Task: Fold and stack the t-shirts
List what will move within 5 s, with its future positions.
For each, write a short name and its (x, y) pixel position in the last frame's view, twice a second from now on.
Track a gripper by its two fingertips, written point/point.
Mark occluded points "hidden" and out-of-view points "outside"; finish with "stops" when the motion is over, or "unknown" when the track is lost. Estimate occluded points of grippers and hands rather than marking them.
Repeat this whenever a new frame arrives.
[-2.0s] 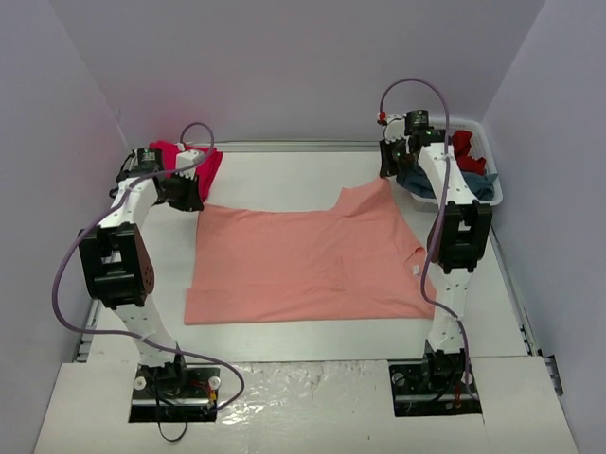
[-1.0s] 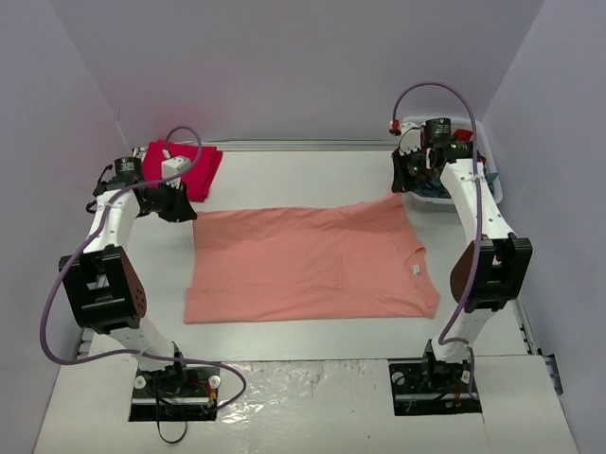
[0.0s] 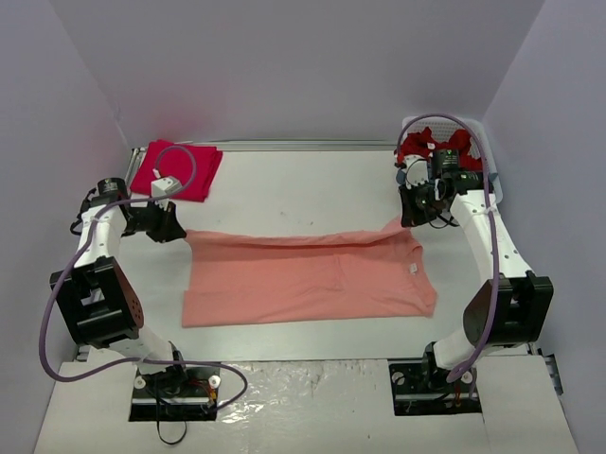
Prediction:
robot's left gripper: (185, 236)/(185, 236) (183, 247)/(183, 247) (186, 259)/(186, 259) (186, 264)/(186, 264) (186, 268)/(186, 268) (186, 278)/(186, 278) (182, 277)/(185, 281) (183, 266)/(186, 269) stops
robot's right gripper: (403, 224)/(403, 224) (406, 230)/(406, 230) (408, 240)/(408, 240) (410, 246)/(410, 246) (411, 260)/(411, 260) (410, 268)/(410, 268) (407, 273)/(412, 270) (401, 266)/(406, 263) (383, 264)/(387, 261) (368, 262)/(372, 259) (361, 264)/(362, 263)

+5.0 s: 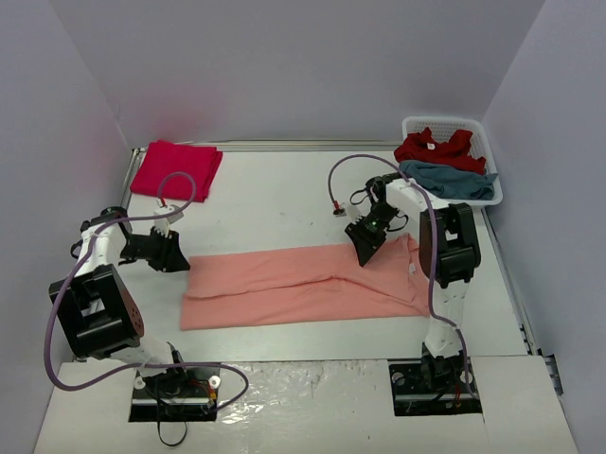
robot's left gripper: (187, 268)/(189, 269) (187, 268)/(189, 269) (187, 268)/(190, 269) (187, 267)/(189, 269) (187, 269)/(189, 270) (187, 269)/(189, 270) (187, 270)/(190, 271) (186, 268)/(190, 270) (179, 266)/(189, 273) (168, 262)/(190, 276) (164, 262)/(189, 278)
robot's right gripper: (361, 264)/(362, 263) (360, 266)/(360, 266) (359, 271)/(359, 271) (353, 282)/(353, 282) (354, 292)/(354, 292) (350, 297)/(350, 297) (347, 303)/(348, 299) (352, 299)/(353, 295) (386, 280)/(386, 280) (397, 280)/(397, 280) (396, 280)/(396, 280)

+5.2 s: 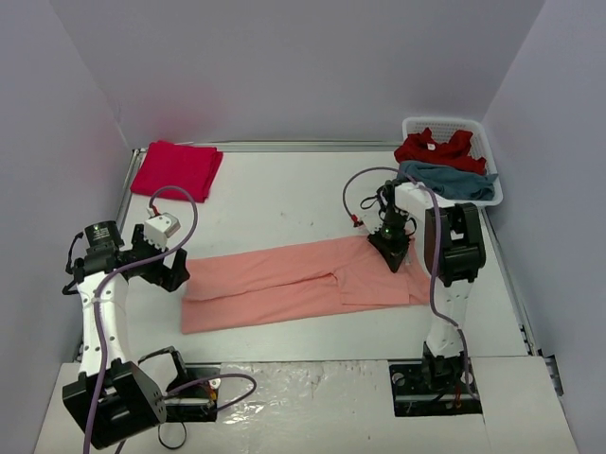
salmon pink t-shirt: (308, 280) (292, 256) (282, 249) (280, 249) (280, 249) (280, 249) (281, 249) (286, 248) (302, 242) (316, 232) (323, 228)
robot's left gripper: (162, 260)/(188, 276) (157, 260)/(184, 273) (155, 262)/(182, 274) (153, 259)/(181, 271) (143, 257)/(174, 266) (122, 261)/(156, 265) (119, 263)/(153, 266) (120, 262)/(154, 265) (124, 262)/(157, 266) (130, 263)/(162, 268) (139, 265)/(168, 271)
robot's right gripper: (392, 271)/(392, 271) (358, 209)/(358, 209) (328, 180)/(328, 180) (325, 142)/(325, 142) (285, 247)/(285, 247) (261, 284)/(261, 284) (259, 306)/(259, 306) (270, 309)/(270, 309) (304, 293)/(304, 293) (330, 279)/(330, 279) (355, 264)/(355, 264)

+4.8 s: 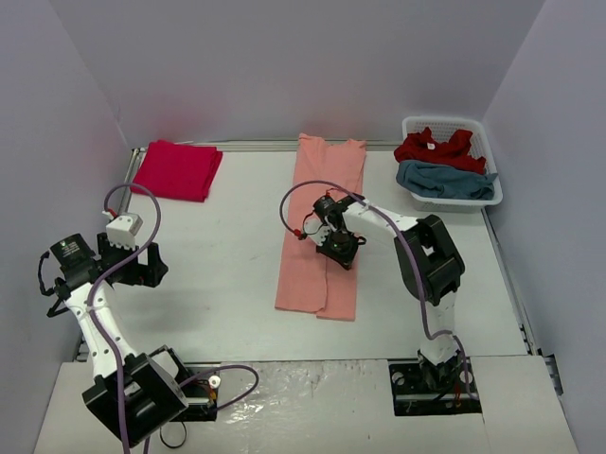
salmon pink t-shirt: (322, 229) (324, 228) (324, 228) (324, 228) (325, 227) (327, 223) (328, 219) stops
robot's left gripper: (135, 264)/(165, 270) (141, 266)/(170, 272) (139, 262)/(168, 269) (135, 257)/(165, 265) (138, 257)/(167, 265) (140, 257)/(168, 265) (141, 257)/(170, 265) (144, 258)/(172, 266) (147, 230)/(176, 243) (198, 220)/(221, 240) (206, 233)/(227, 255)
robot's right gripper: (347, 269)/(347, 269) (357, 259)/(357, 259) (341, 238)/(341, 238) (325, 258)/(325, 258) (329, 268)/(329, 268) (333, 263)/(333, 263) (335, 253)/(335, 253) (336, 251)/(336, 251) (339, 234)/(352, 213) (366, 258)/(387, 235) (389, 241)/(417, 224)

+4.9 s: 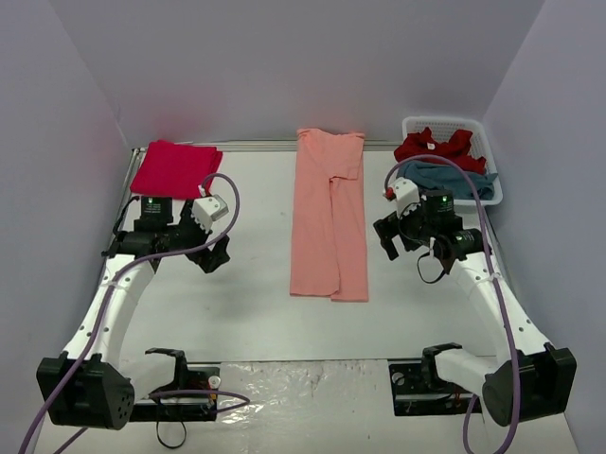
robot's left gripper: (208, 236)/(229, 258) (193, 230)/(220, 244) (186, 229)/(215, 236) (180, 234)/(210, 238) (179, 232)/(209, 235) (174, 230)/(204, 232) stops
robot's right gripper: (383, 243)/(410, 224) (391, 240)/(420, 226) (401, 237)/(433, 228) (406, 239)/(436, 232) (409, 226)/(439, 223) (402, 235)/(430, 234) (394, 227)/(422, 224) stops

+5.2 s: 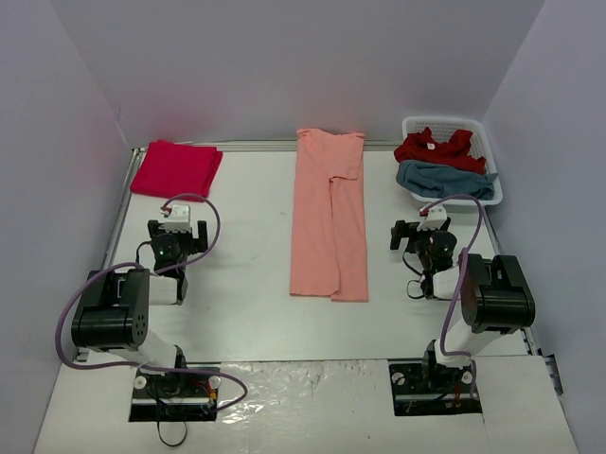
robot's left gripper: (169, 230)/(200, 230) (160, 216)/(193, 212) (159, 209)/(190, 198) (177, 210)/(207, 201) (182, 222)/(210, 213) (179, 221)/(208, 211) (184, 224)/(212, 214) (184, 222)/(212, 213) (181, 222)/(209, 210) (210, 223)/(236, 215) (234, 232)/(258, 225)
robot's right gripper: (394, 229)/(423, 226) (394, 229)/(423, 226) (394, 229)/(423, 226) (394, 229)/(423, 226) (394, 229)/(423, 226) (394, 229)/(423, 226) (398, 219)/(429, 217) (369, 227)/(398, 219) (349, 216)/(380, 209) (331, 220)/(355, 216) (334, 232)/(352, 232)

